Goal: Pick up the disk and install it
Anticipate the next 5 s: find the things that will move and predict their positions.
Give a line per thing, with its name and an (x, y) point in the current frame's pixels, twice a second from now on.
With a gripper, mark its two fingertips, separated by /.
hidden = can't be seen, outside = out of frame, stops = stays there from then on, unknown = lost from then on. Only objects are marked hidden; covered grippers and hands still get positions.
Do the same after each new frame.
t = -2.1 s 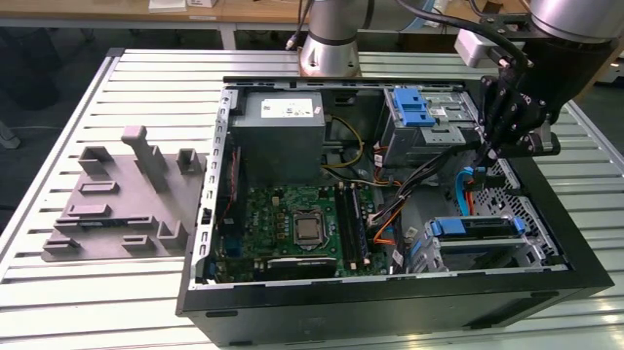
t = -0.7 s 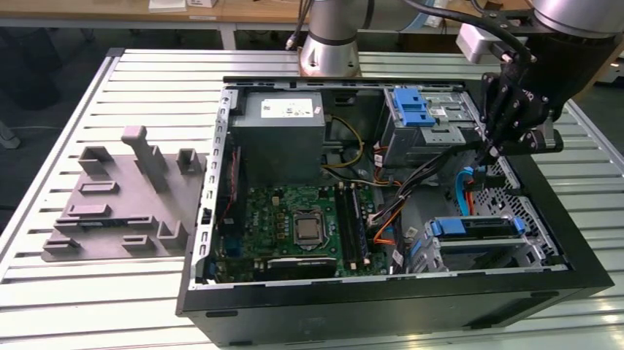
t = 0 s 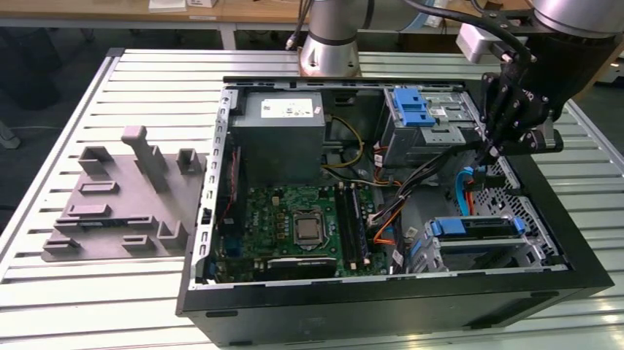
gripper: (483, 162)/(483, 162) (483, 162)/(483, 162) (485, 165)/(485, 165) (486, 163)/(486, 164) (488, 163)/(488, 163) (491, 168)/(492, 169) (492, 170)/(492, 170) (493, 173)/(494, 173) (493, 174)/(495, 176) (492, 173)/(495, 178) (490, 173)/(496, 182)

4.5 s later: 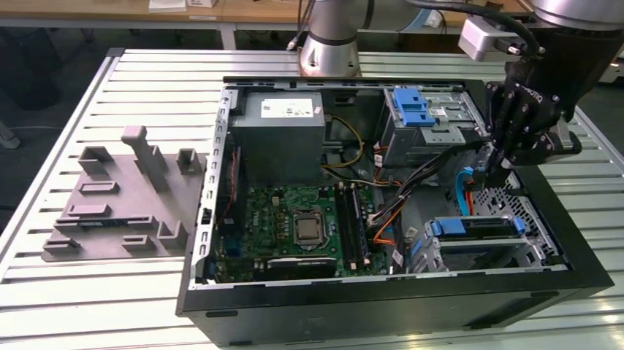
gripper: (492, 173)/(495, 178) (490, 173)/(496, 182) (490, 174)/(496, 183) (491, 175)/(497, 184) (490, 176)/(496, 184) (490, 176)/(496, 185) (491, 177)/(495, 183) (491, 178)/(494, 182) (489, 180)/(492, 184) (492, 188)/(494, 192) (492, 189)/(495, 193)

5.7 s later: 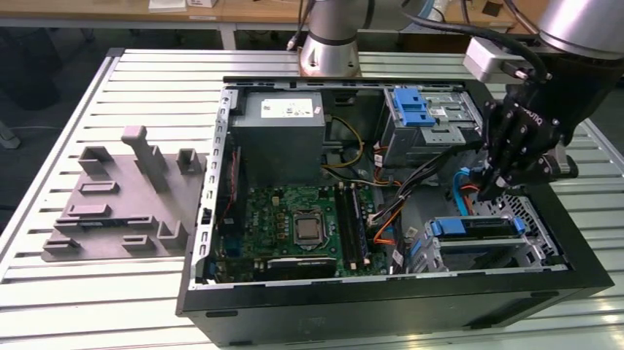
black SATA power connector: (490, 194) (489, 199) (489, 201) (490, 201) (491, 200) (492, 200) (492, 203) (493, 206) (494, 209) stops
gripper: (486, 191)/(488, 195) (485, 197)/(487, 201) (485, 199)/(488, 203) (487, 198)/(490, 202) (490, 197)/(492, 201) (488, 196)/(491, 200) (491, 202)/(493, 206) (492, 204)/(494, 208) (492, 205)/(494, 209) stops

